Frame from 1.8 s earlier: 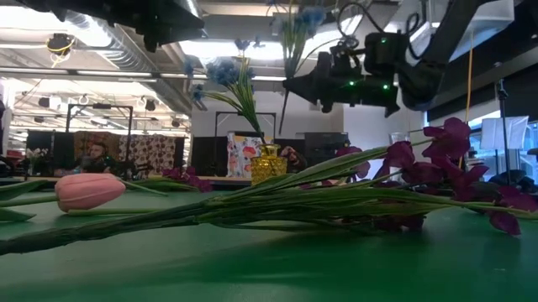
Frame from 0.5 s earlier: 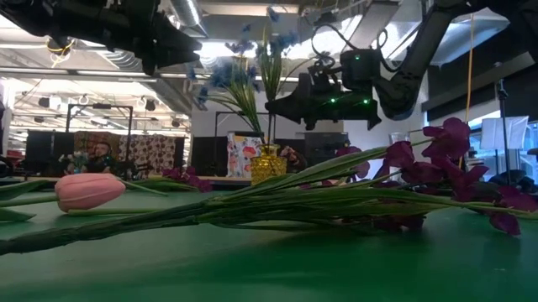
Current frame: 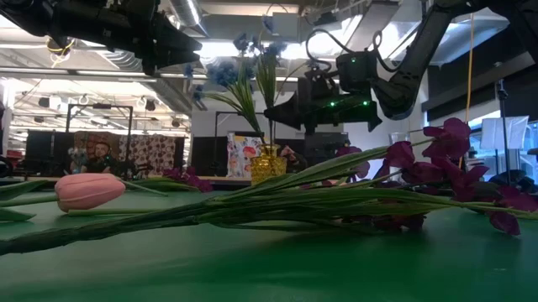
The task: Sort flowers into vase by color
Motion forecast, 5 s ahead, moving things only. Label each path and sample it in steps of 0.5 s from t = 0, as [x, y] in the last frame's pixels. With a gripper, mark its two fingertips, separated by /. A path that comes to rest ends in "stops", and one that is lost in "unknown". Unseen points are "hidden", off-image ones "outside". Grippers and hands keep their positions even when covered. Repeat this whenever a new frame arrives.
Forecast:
blue flower bunch: [269, 82] [272, 104] [272, 103] [273, 102] [277, 102] stops
robot's right gripper: [265, 113]/[266, 115] [264, 120]/[267, 127] [264, 124]/[268, 132] [264, 125]/[268, 133] [276, 112]/[279, 121] [296, 115]/[298, 123] [322, 93]/[321, 104] [349, 61]/[348, 64] [394, 70]/[392, 73] [435, 76]/[426, 108] [525, 130]/[518, 157]

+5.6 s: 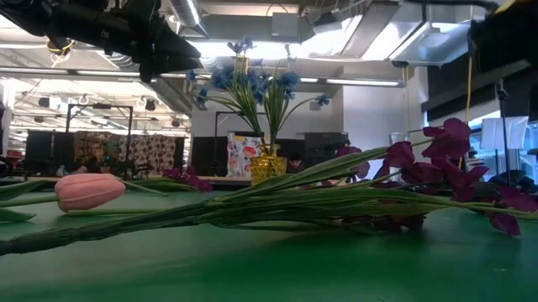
black tulip: [496, 204] [496, 204] [496, 204] [496, 204] [496, 204] [491, 194] [483, 178] [441, 107] [426, 80] [419, 63] [394, 55]
robot's right gripper: outside outside outside outside outside outside outside [463, 118]/[463, 118] [423, 79]/[423, 79] [408, 41]/[408, 41] [384, 20]/[384, 20]

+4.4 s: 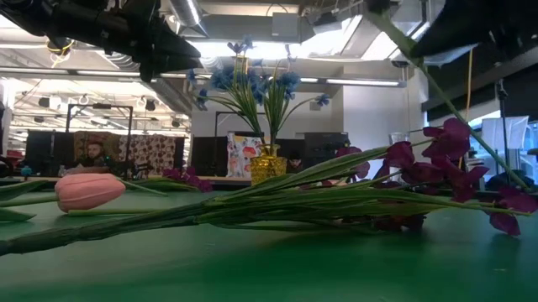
black tulip: [423, 65] [403, 55] [355, 57] [313, 50] [301, 46] [318, 43] [354, 43] [387, 53] [393, 57] [392, 57] [392, 61]
robot's right gripper: [412, 55]/[412, 55] [391, 15]/[391, 15] outside outside outside [310, 26]/[310, 26] [372, 33]/[372, 33] [393, 48]/[393, 48] [392, 51]/[392, 51] [390, 49]/[390, 49] [391, 55]/[391, 55]

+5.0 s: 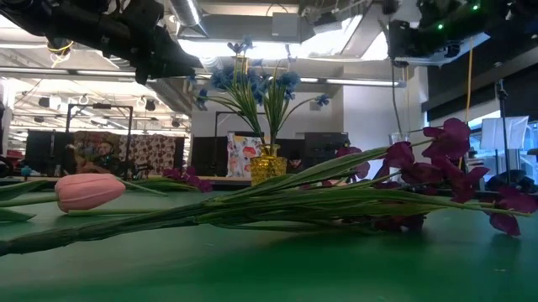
black tulip: [392, 61] [393, 70] [392, 86] [390, 102] stops
black tulip: [130, 186] [130, 186] [130, 186] [130, 186] [130, 186] [130, 186] [130, 186] [130, 186] [131, 186] [134, 186] [153, 161]
robot's left gripper: [195, 71]/[199, 64] [195, 71]/[199, 64] [195, 72]/[198, 65] [192, 80]/[196, 72] [168, 116]/[176, 109] [152, 133]/[163, 126] [125, 151]/[140, 146] [123, 174]/[140, 170] [132, 191]/[149, 187] [135, 193]/[144, 191] [160, 166]/[160, 166]
robot's right gripper: [391, 55]/[391, 55] [391, 66]/[392, 67] [391, 79]/[397, 80] [393, 83]/[401, 85] [389, 43]/[393, 51] [372, 24]/[373, 34] [377, 6]/[373, 19] outside/[380, 7] outside/[389, 1] outside/[388, 2] outside

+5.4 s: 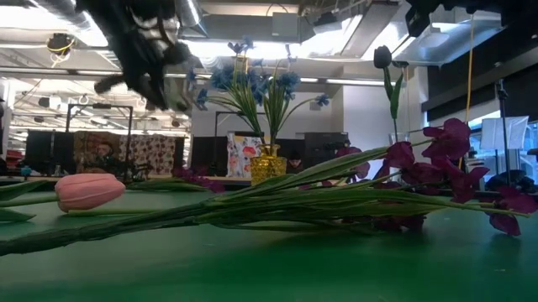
black tulip: [174, 96] [198, 13] hidden hidden hidden hidden [321, 13] [335, 12] [375, 10] [418, 18] [402, 30]
robot's left gripper: [167, 109]/[167, 109] [201, 28]/[201, 28] outside outside outside outside outside outside outside outside [232, 1]/outside
robot's right gripper: outside outside outside outside outside outside outside outside outside [410, 11]/[411, 12] [395, 32]/[395, 32]

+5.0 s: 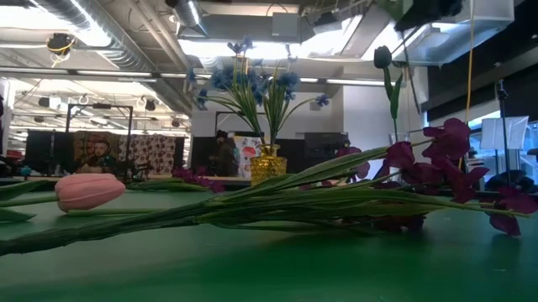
black tulip: [402, 30] [392, 47] [390, 71] [392, 75] [409, 96] [423, 99] stops
robot's left gripper: [232, 1]/outside [223, 26]/[231, 21] [220, 32]/[228, 28] [220, 33]/[228, 29] [220, 33]/[228, 28] [213, 36]/[222, 33] [183, 58]/[193, 57] [160, 100]/[169, 102] [145, 122]/[154, 125] [124, 123]/[135, 125] [134, 162]/[144, 163]
robot's right gripper: [395, 32]/[395, 32] [386, 47]/[387, 47] [382, 73]/[383, 73] [386, 78]/[387, 79] [399, 58]/[407, 64] [409, 39]/[419, 47] outside/[416, 6] outside outside outside outside

